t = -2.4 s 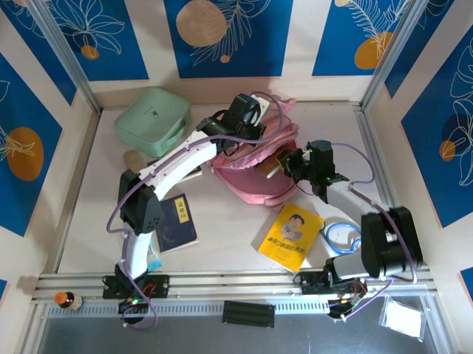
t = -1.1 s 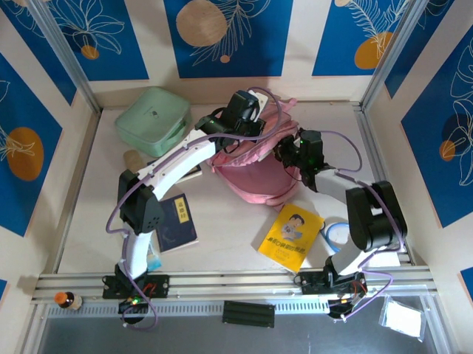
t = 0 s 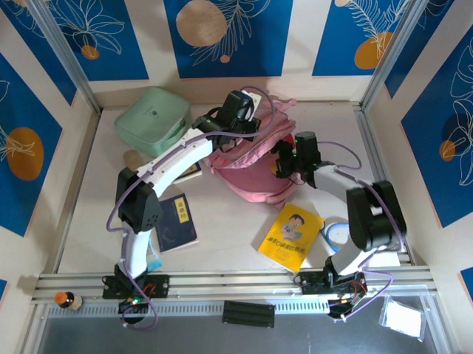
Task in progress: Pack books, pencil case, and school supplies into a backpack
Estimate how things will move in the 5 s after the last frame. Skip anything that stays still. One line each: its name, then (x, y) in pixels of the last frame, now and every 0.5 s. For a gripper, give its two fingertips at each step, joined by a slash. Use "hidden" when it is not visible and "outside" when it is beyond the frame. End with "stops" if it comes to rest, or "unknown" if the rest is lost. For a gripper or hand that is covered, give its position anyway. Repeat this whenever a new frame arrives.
yellow book: (291, 237) (291, 237) (291, 237) (287, 231) (284, 226) (284, 226) (284, 226) (281, 227) (281, 227) (282, 222) (274, 200)
left gripper: (257, 131)/(255, 133) (259, 151)/(255, 155) (262, 168)/(255, 176) (265, 180)/(256, 187) (268, 192)/(257, 199) (271, 211)/(260, 214) (275, 212)/(264, 216) (275, 214)/(264, 218) (275, 214)/(264, 218) (275, 212)/(268, 215) (265, 192)/(262, 196)
right gripper: (271, 150)/(271, 168) (285, 172)/(294, 191) (286, 199)/(298, 215) (286, 198)/(298, 212) (286, 196)/(299, 209) (290, 218)/(303, 223) (290, 221)/(303, 227) (289, 222)/(301, 228) (290, 223)/(302, 231) (291, 222)/(302, 231) (287, 203)/(298, 217)

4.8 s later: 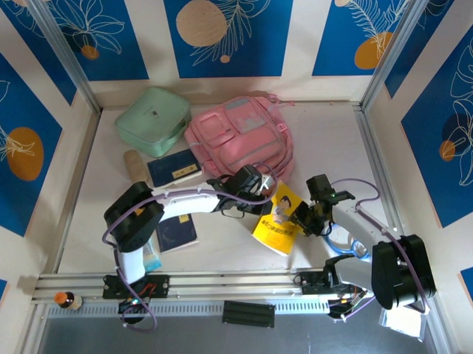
yellow book: (280, 218) (265, 173) (250, 122) (246, 108) (242, 113) (252, 121) (278, 134) (303, 146) (310, 153) (315, 156) (302, 159)
left gripper: (271, 209)/(268, 212) (256, 167)/(253, 171) (239, 124)/(237, 128) (234, 114)/(234, 119) (233, 117)/(231, 123) (236, 128)/(230, 139) (249, 147)/(240, 158) (266, 167)/(256, 174) (267, 168)/(257, 175) (264, 167)/(260, 171) (262, 158)/(259, 161)
right gripper: (289, 219)/(299, 231) (284, 179)/(297, 196) (269, 146)/(271, 165) (262, 130)/(256, 149) (256, 129)/(253, 142) (267, 135)/(268, 140) (291, 145)/(293, 149) (310, 157)/(311, 161) (315, 163)/(317, 167) (319, 166)/(321, 169) (309, 168)/(310, 172)

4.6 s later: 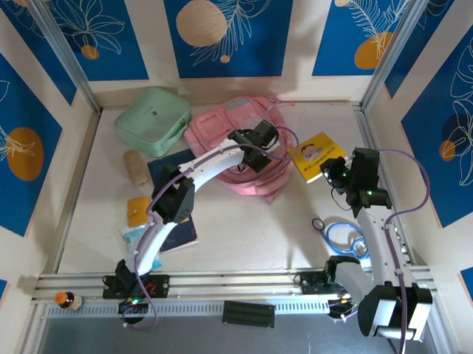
pink backpack: (242, 145) (246, 149) (250, 153) stops
yellow book: (316, 156) (299, 160) (281, 164) (268, 153) (257, 145) (257, 145) hidden hidden hidden hidden hidden
left gripper: (264, 167)/(261, 170) (261, 156)/(259, 159) (259, 145)/(256, 148) (260, 141)/(257, 144) (261, 138)/(258, 141) (260, 138)/(257, 141) (268, 154)/(262, 162) (236, 159)/(228, 170) (197, 190)/(184, 200) (166, 179)/(154, 194) (163, 178)/(151, 192)
right gripper: (320, 166)/(321, 170) (306, 169)/(307, 172) (292, 171)/(293, 175) (279, 160)/(280, 164) (270, 151)/(271, 162) (279, 154)/(281, 175) (301, 160)/(309, 181) (275, 158)/(290, 173) (221, 169)/(236, 176) (184, 207)/(195, 210) (174, 218)/(184, 221)

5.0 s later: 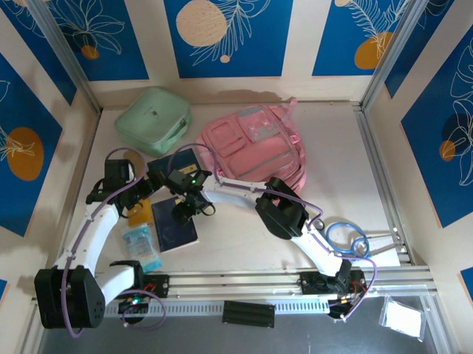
navy book with yellow label: (174, 223) (195, 212) (199, 209) (198, 209) (200, 206) (203, 204) (205, 201) (203, 196) (201, 173) (211, 133) (229, 122)
left gripper: (163, 178)/(151, 192) (166, 177)/(154, 192) (184, 195)/(167, 211) (188, 207)/(174, 219) (189, 206)/(178, 216) (191, 202)/(180, 211) (192, 198)/(184, 206) (194, 192)/(190, 197) (191, 168)/(188, 173) (203, 134)/(201, 138) (221, 125)/(219, 130)
right gripper: (174, 218)/(184, 221) (196, 205)/(205, 208) (202, 192)/(212, 195) (206, 196)/(216, 199) (208, 195)/(218, 198) (210, 194)/(220, 197) (211, 192)/(221, 195) (211, 190)/(222, 193) (216, 175)/(231, 181) (237, 153)/(251, 165) (242, 140)/(244, 159)

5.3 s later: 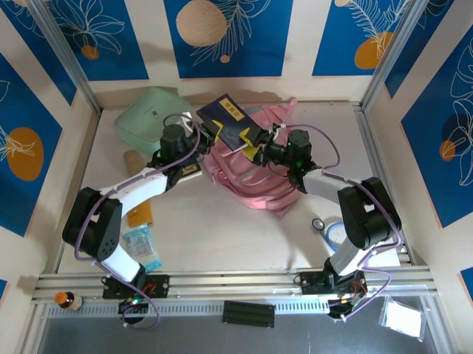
navy book with yellow label: (228, 122) (227, 126) (263, 128) (300, 131) (318, 140) (325, 146) (326, 152) (319, 159) (295, 160) (271, 154) hidden
left gripper: (221, 125)/(219, 130) (220, 130)/(216, 138) (245, 146)/(239, 156) (271, 163)/(262, 175) (277, 173)/(269, 181) (274, 177)/(269, 182) (271, 173)/(267, 176) (266, 156)/(263, 159) (267, 153)/(264, 156) (265, 151)/(262, 154) (262, 150)/(259, 154)
right gripper: (239, 134)/(242, 149) (237, 136)/(240, 142) (270, 140)/(272, 145) (302, 144)/(305, 148) (315, 152)/(318, 155) (320, 157)/(322, 161) (321, 164)/(324, 168) (317, 172)/(319, 176) (296, 171)/(298, 174) (275, 164)/(277, 168) (268, 158)/(271, 163)

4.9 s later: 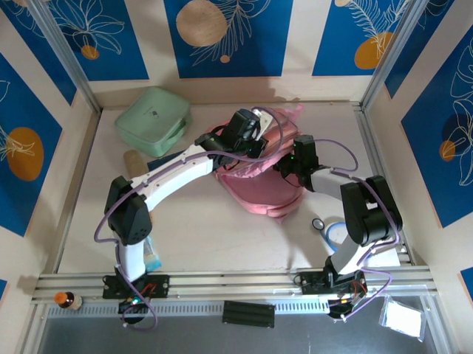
dark blue book with yellow label: (174, 169) (174, 169) (174, 169) (174, 169) (174, 169) (174, 171) (177, 181) (190, 195) stops
left gripper: (264, 150)/(261, 153) (257, 151)/(252, 157) (250, 153)/(242, 162) (242, 155)/(233, 166) (205, 163)/(195, 173) (178, 170)/(167, 180) (193, 179)/(180, 191) (216, 190)/(196, 204) (196, 176)/(176, 191) (190, 183)/(172, 195) (190, 188)/(173, 198)
right gripper: (266, 158)/(268, 162) (277, 160)/(282, 168) (288, 161)/(296, 174) (299, 163)/(310, 179) (287, 163)/(299, 177) (276, 163)/(290, 175) (275, 161)/(289, 174) (264, 161)/(278, 173) (226, 169)/(241, 177) (198, 192)/(210, 195) (199, 192)/(210, 194)

